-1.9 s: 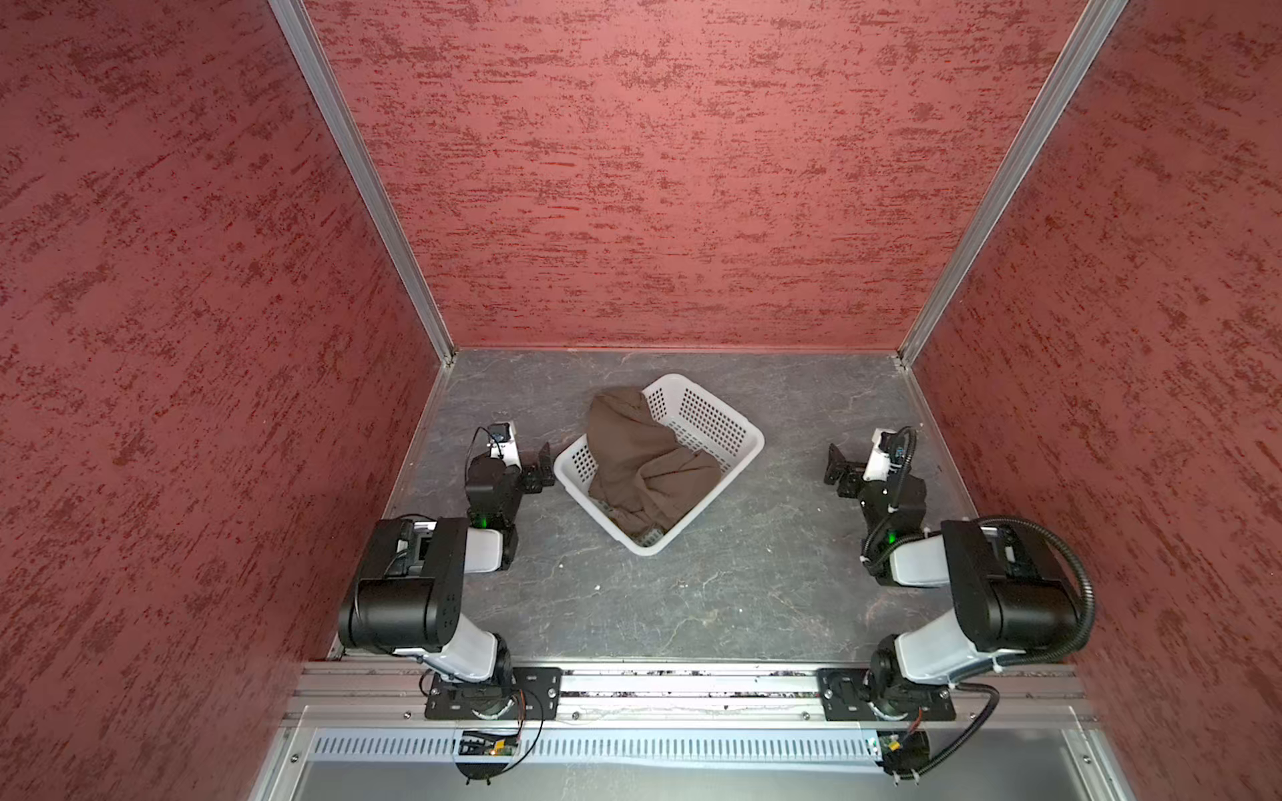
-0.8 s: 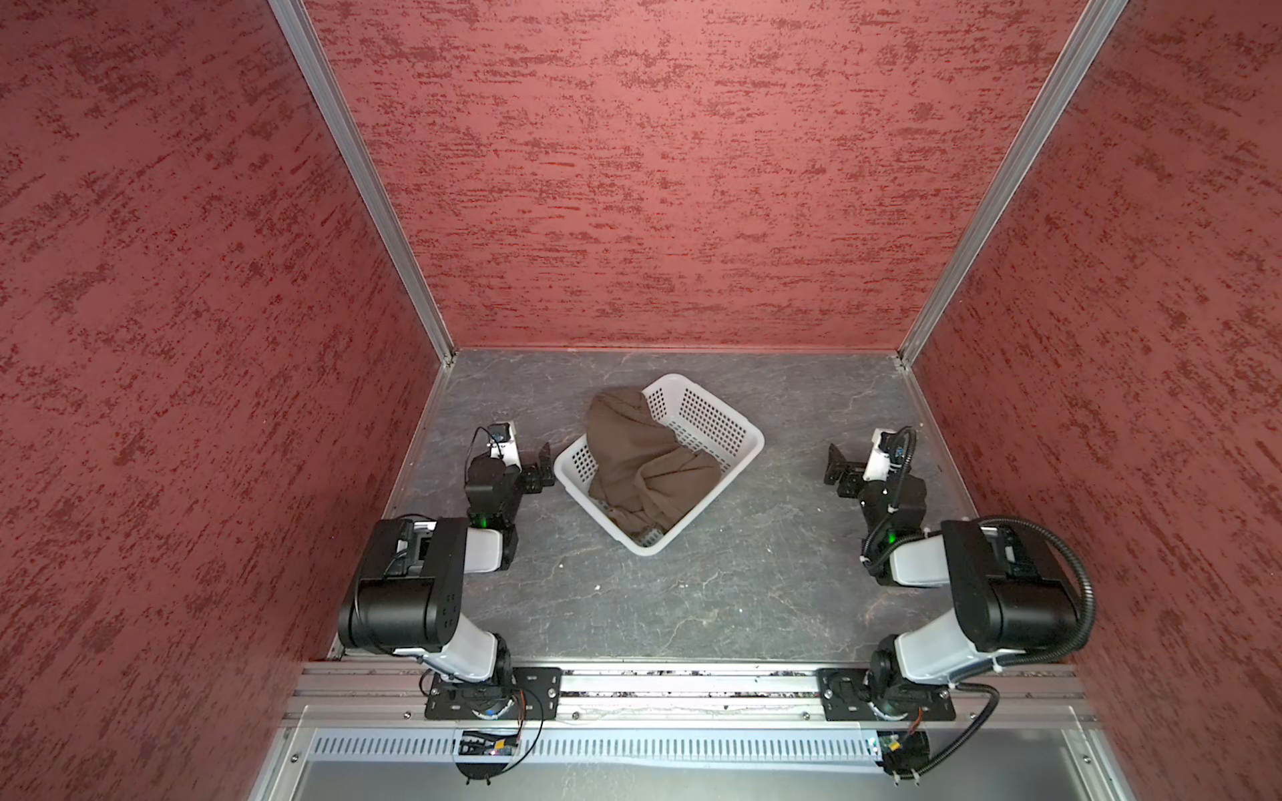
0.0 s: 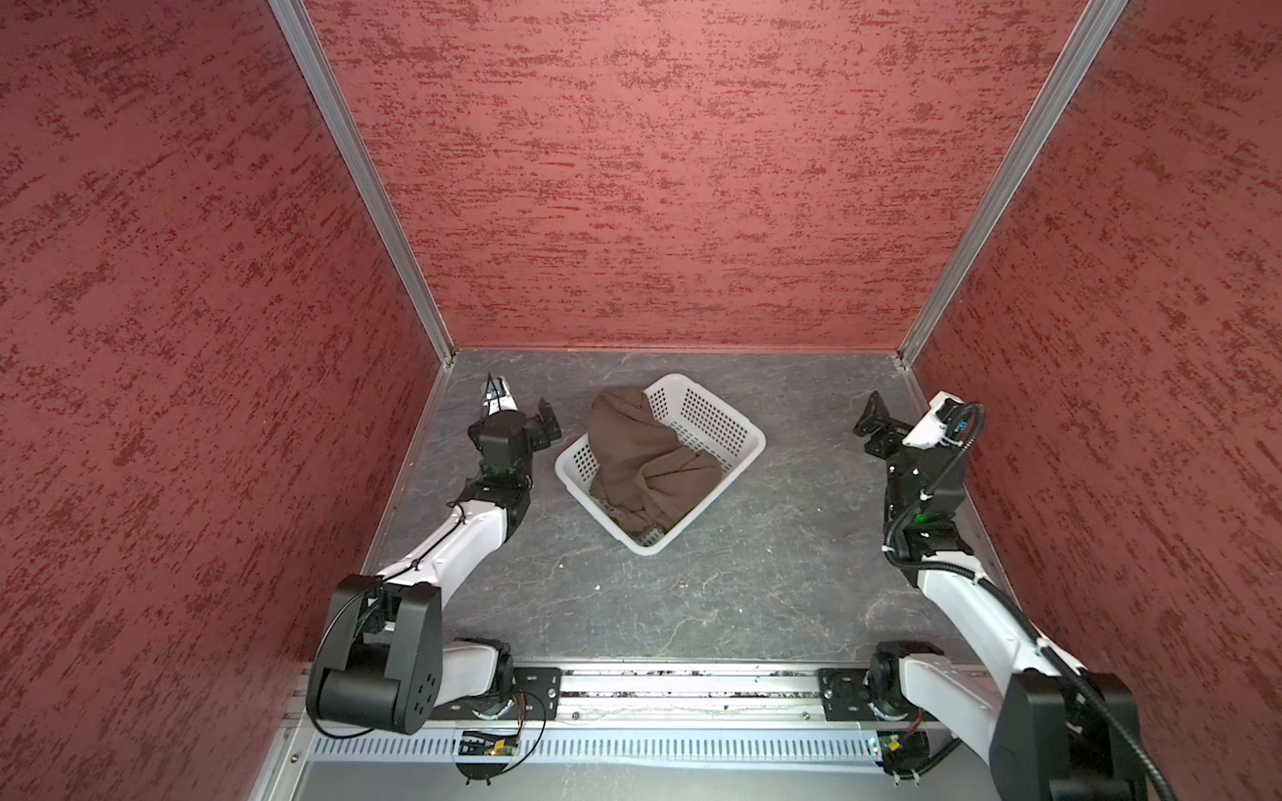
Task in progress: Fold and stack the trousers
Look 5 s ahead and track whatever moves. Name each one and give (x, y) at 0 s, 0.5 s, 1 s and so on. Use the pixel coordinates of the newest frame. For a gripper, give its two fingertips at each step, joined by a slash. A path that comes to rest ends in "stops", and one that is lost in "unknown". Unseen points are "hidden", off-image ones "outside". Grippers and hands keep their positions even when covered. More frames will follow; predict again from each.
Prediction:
brown trousers: (645, 465) (645, 465) (647, 464) (655, 459) (726, 411) (657, 394) (620, 459) (609, 509) stops
white plastic basket: (659, 463) (659, 463) (661, 462) (671, 457) (729, 431) (753, 420) (759, 413) (761, 409) (781, 397) (817, 388) (853, 383)
robot's left gripper: (492, 415)/(541, 401) (464, 442)/(498, 404) (517, 482)/(551, 449) (580, 485)/(593, 475) (650, 439)/(669, 428) (596, 415)/(627, 389) (459, 446)/(487, 402) (521, 470)/(544, 432) stops
robot's right gripper: (873, 394)/(922, 413) (724, 425)/(773, 418) (637, 460)/(677, 439) (641, 463)/(658, 457) (733, 395)/(736, 395) (676, 332)/(679, 331) (628, 427)/(670, 406) (690, 455)/(735, 438) (708, 450)/(732, 445) (741, 403)/(759, 405) (771, 374)/(790, 375)

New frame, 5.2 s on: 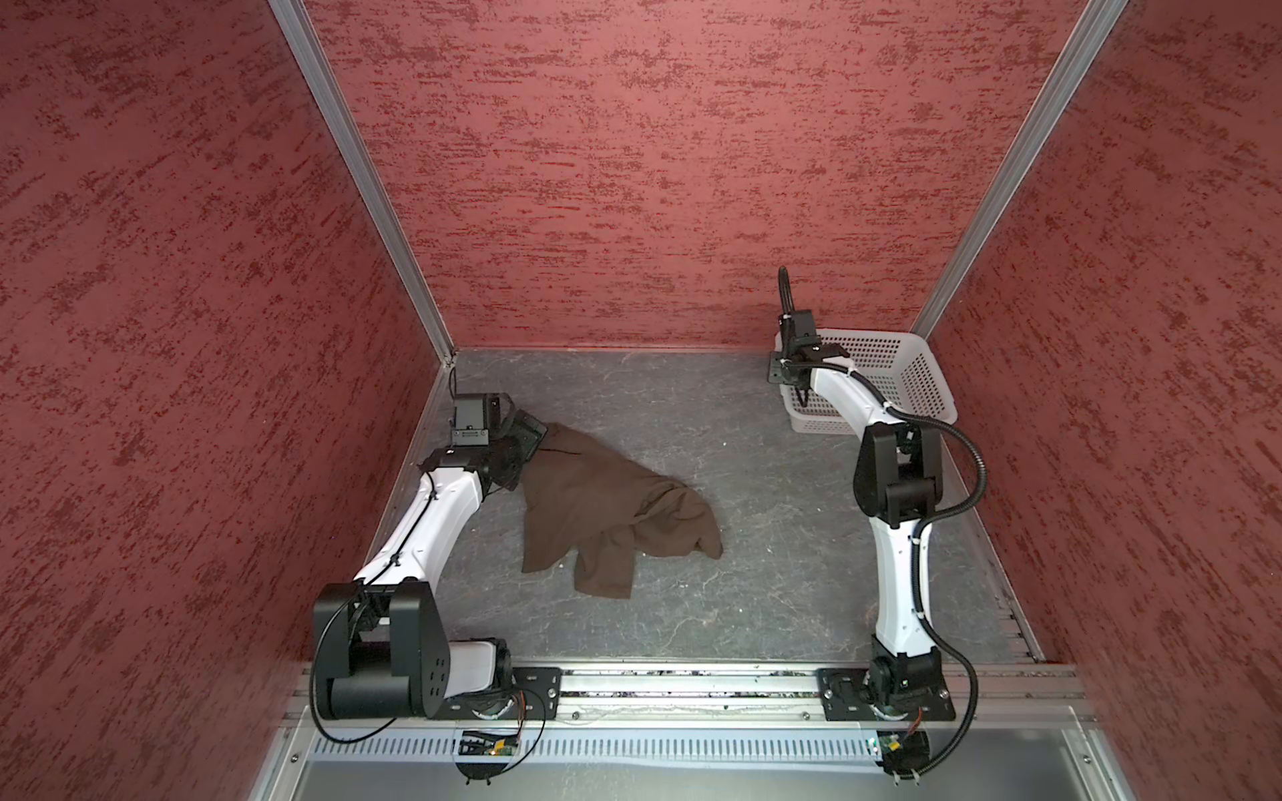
brown trousers: (609, 509) (609, 509) (609, 509) (609, 509) (609, 509) (609, 509) (613, 501) (620, 476) (600, 445) (570, 442) (571, 431)
robot's left gripper: (522, 463)/(543, 426) (539, 458)/(561, 422) (556, 455)/(579, 420) (552, 453)/(577, 418) (579, 437)/(615, 417) (511, 476)/(539, 455) (557, 459)/(558, 459) (590, 347)/(591, 346) (574, 315)/(575, 315) (526, 297)/(528, 296) (520, 306)/(522, 305)
robot's right gripper: (777, 369)/(804, 371) (797, 374)/(800, 375) (783, 435)/(783, 435) (819, 410)/(819, 410) (744, 442)/(757, 444) (654, 485)/(667, 478) (633, 481)/(652, 471) (616, 466)/(648, 446) (612, 445)/(641, 429) (569, 475)/(595, 453) (517, 482)/(551, 457)

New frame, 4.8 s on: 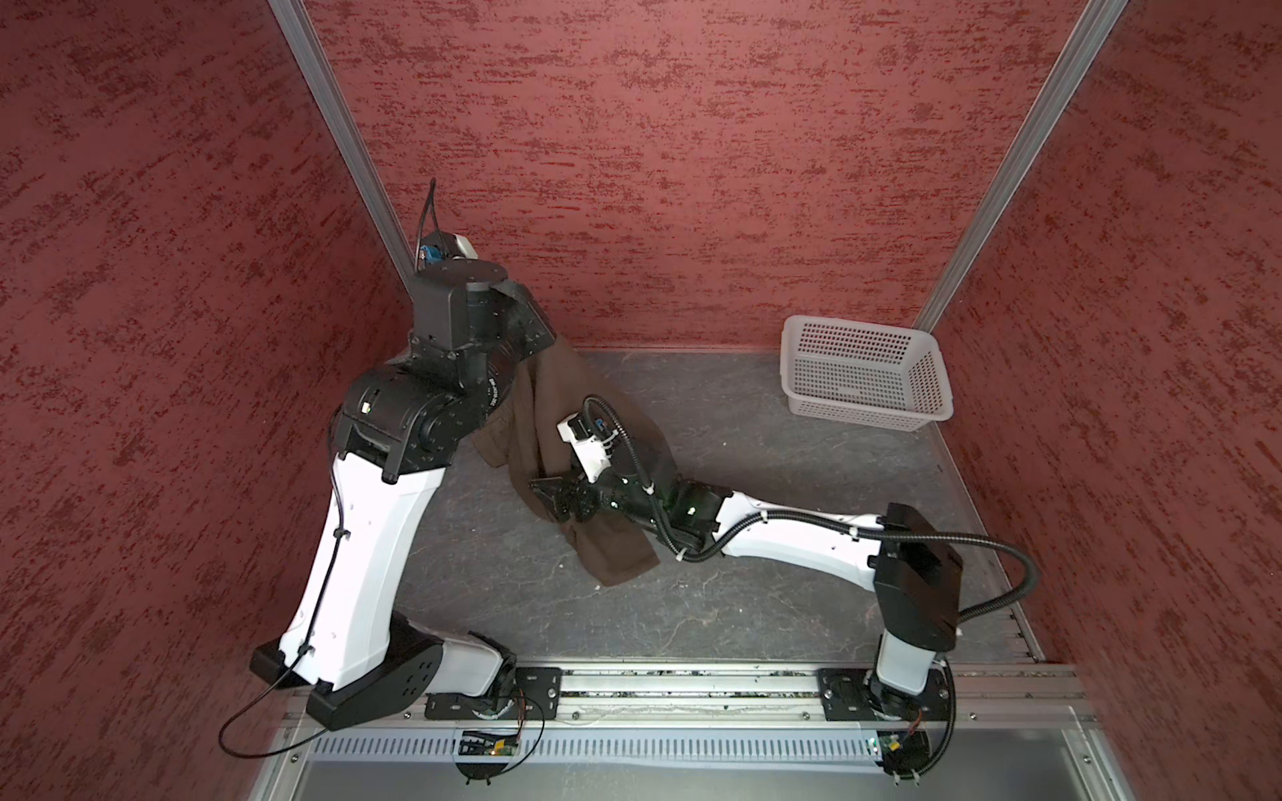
brown trousers: (563, 445) (584, 410) (605, 402) (624, 437) (643, 472) (647, 479) (648, 479) (654, 480) (663, 493) (668, 497) (673, 499)
robot's left gripper: (522, 303)/(524, 302) (503, 311)/(505, 310) (497, 324)/(498, 323) (503, 437)/(504, 436) (544, 500)/(545, 499) (595, 485)/(596, 484) (582, 459)/(583, 458) (572, 471)/(578, 466) (524, 512)/(551, 481) (536, 532)/(550, 519) (532, 559)/(550, 543)
robot's right gripper: (532, 482)/(565, 454) (546, 446)/(546, 445) (685, 232)/(686, 232) (684, 469)/(685, 469) (720, 484)/(745, 484) (659, 451)/(698, 434) (573, 514)/(601, 492) (607, 499)/(608, 498) (675, 563)/(676, 562) (670, 525)/(694, 510) (608, 470)/(623, 463)

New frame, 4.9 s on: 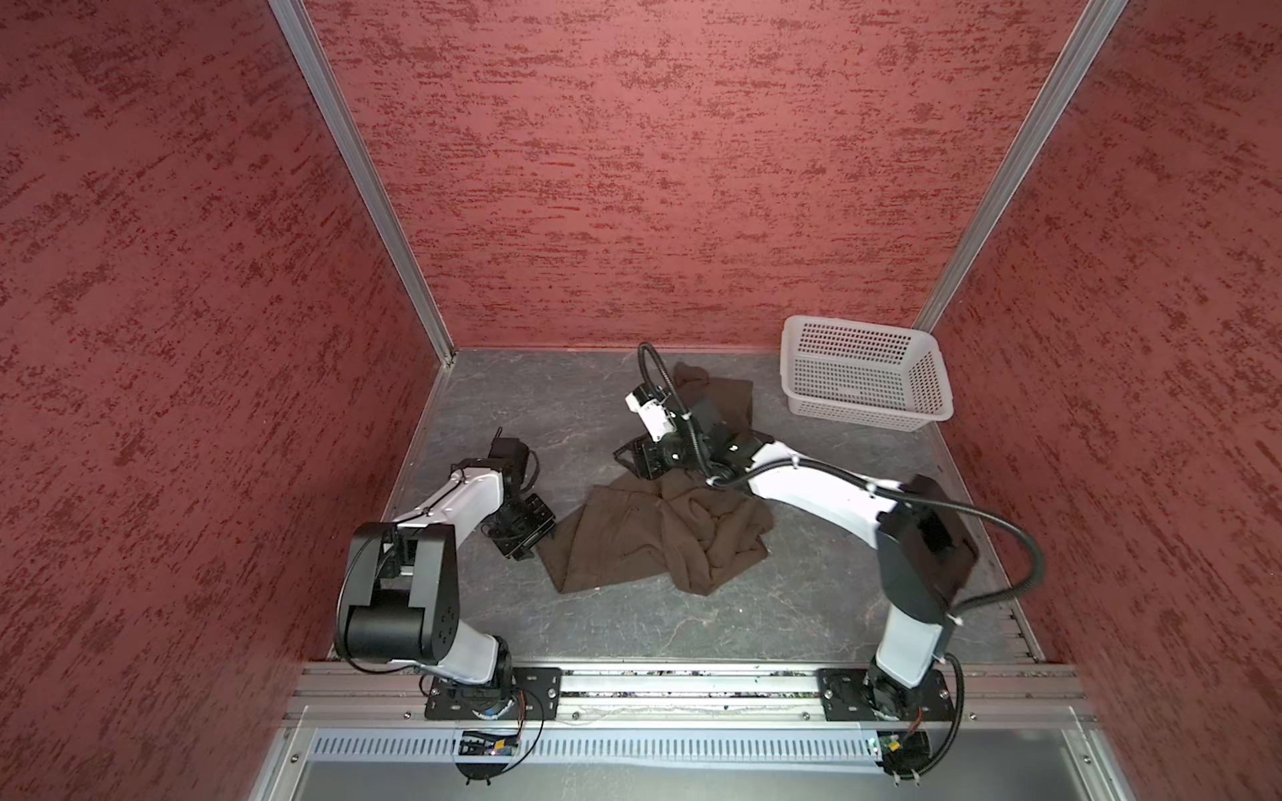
brown trousers: (673, 499) (672, 497) (668, 489) (656, 477) (614, 461) (593, 459) (593, 459) (593, 459) (577, 471) (585, 477) (599, 481)
robot's left gripper: (534, 554)/(551, 539) (535, 556)/(550, 543) (548, 532)/(550, 531) (529, 459)/(531, 457) (496, 400)/(506, 386) (520, 460)/(540, 441) (533, 454)/(552, 435) (544, 445)/(558, 430) (492, 472)/(497, 463) (473, 489)/(478, 479) (473, 489)/(478, 480)
robot's right gripper: (616, 456)/(634, 446) (605, 492)/(625, 484) (607, 499)/(608, 499) (567, 509)/(567, 508) (559, 553)/(569, 541) (673, 442)/(692, 436) (713, 470)/(735, 470) (714, 456)/(723, 457) (755, 427)/(756, 427) (911, 380)/(911, 380) (977, 381)/(978, 381)

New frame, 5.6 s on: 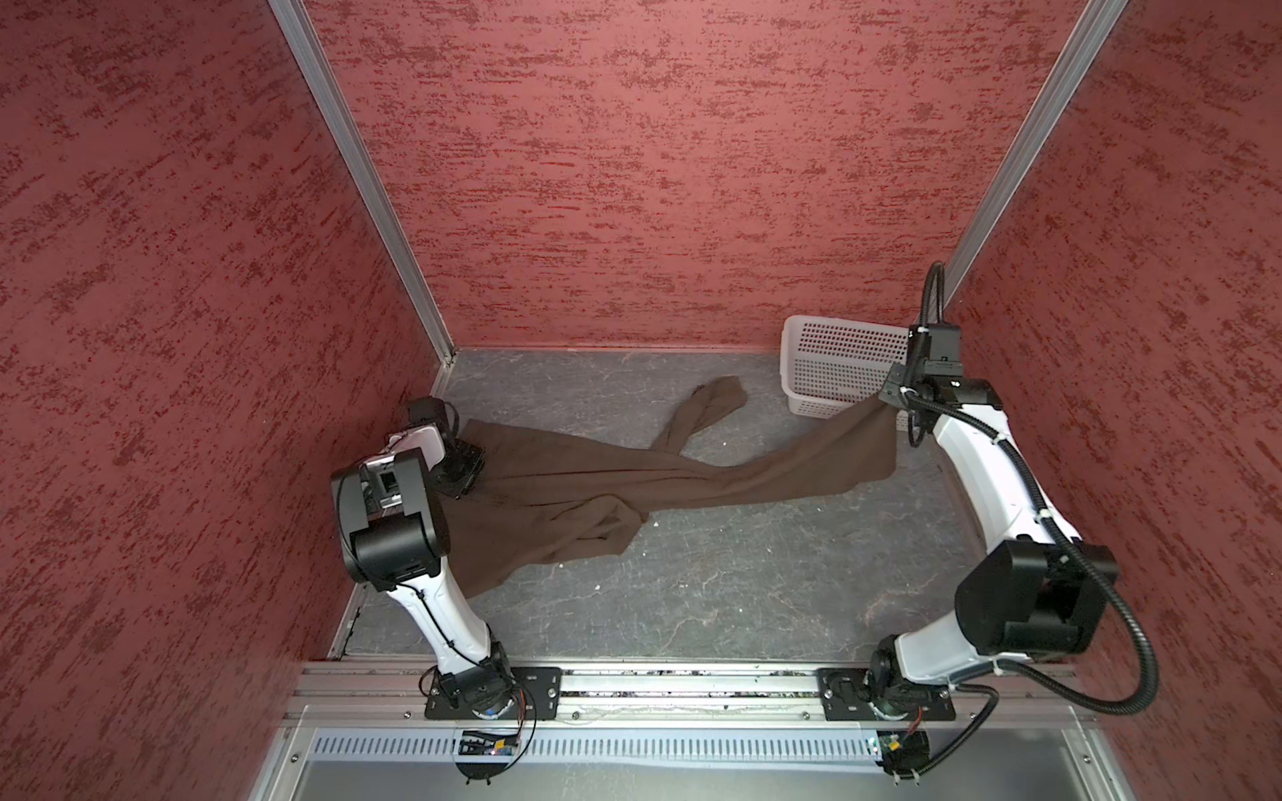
brown trousers: (617, 485) (609, 491) (607, 493) (607, 493) (607, 493) (607, 493) (583, 481) (573, 478) (573, 481) (573, 482) (592, 503)
robot's left gripper: (473, 485)/(479, 475) (496, 454)/(512, 436) (572, 444)/(598, 429) (643, 459)/(673, 457) (691, 474)/(729, 484) (724, 498)/(726, 499) (667, 364)/(668, 364) (646, 357)/(647, 357) (638, 366)/(639, 366) (634, 366)/(634, 366) (640, 385)/(641, 385)
robot's right gripper: (907, 389)/(918, 393) (780, 441)/(802, 443) (694, 440)/(721, 436) (712, 423)/(733, 423) (819, 423)/(846, 431) (819, 430)/(845, 438) (731, 447)/(748, 446) (665, 465)/(688, 462) (649, 459)/(674, 459) (669, 449)/(669, 449) (725, 441)/(732, 440)

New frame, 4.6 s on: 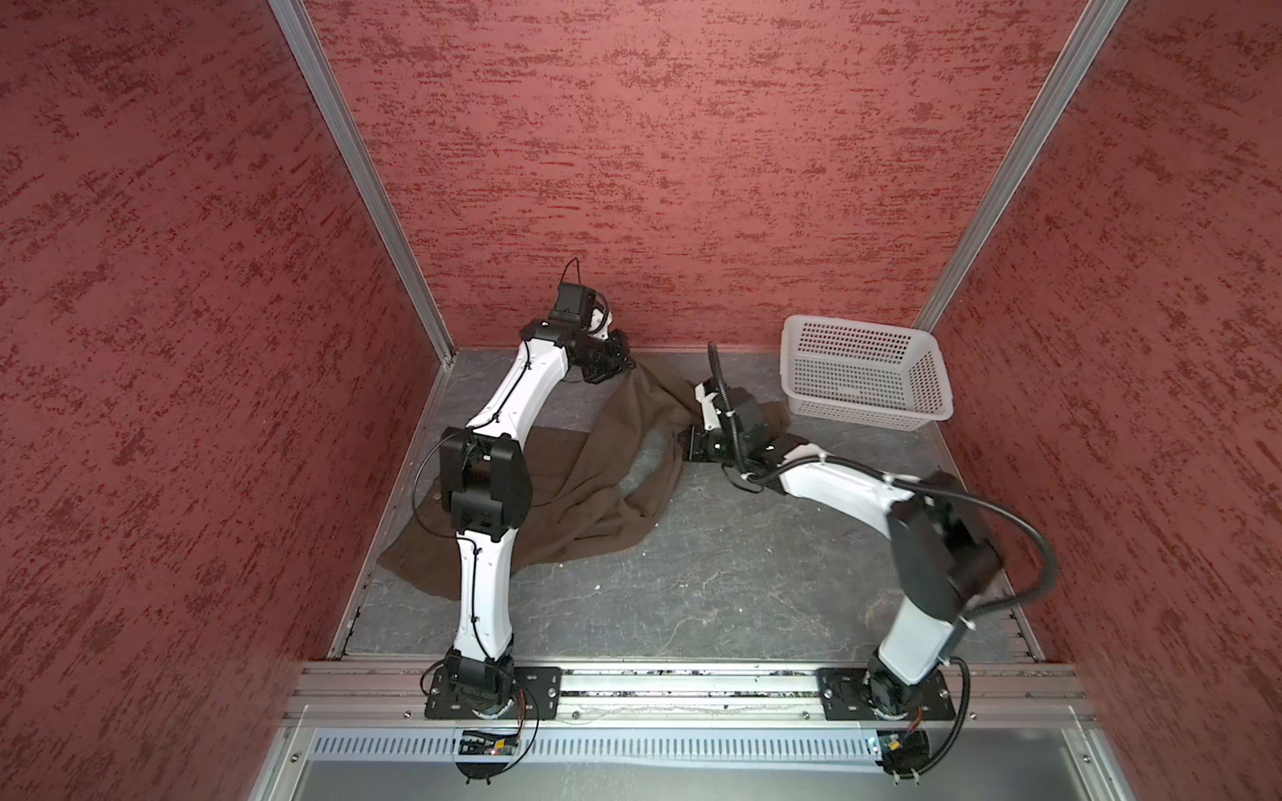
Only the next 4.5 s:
brown trousers: (573, 483) (597, 509) (609, 509) (609, 509) (640, 509) (671, 509) stops
robot's left gripper: (634, 365)/(634, 364) (640, 393)/(644, 392) (604, 424)/(626, 417) (516, 524)/(528, 515) (493, 535)/(501, 525) (487, 525)/(494, 516) (489, 527)/(501, 513) (476, 528)/(496, 505) (511, 481)/(531, 462) (506, 464)/(523, 444)
robot's right gripper: (680, 437)/(681, 437) (717, 471)/(734, 468) (789, 513)/(820, 518) (787, 542)/(810, 551) (833, 530)/(835, 531) (956, 499)/(957, 500) (885, 460)/(910, 478) (756, 470)/(780, 471) (723, 430)/(735, 430) (722, 398)/(747, 400)

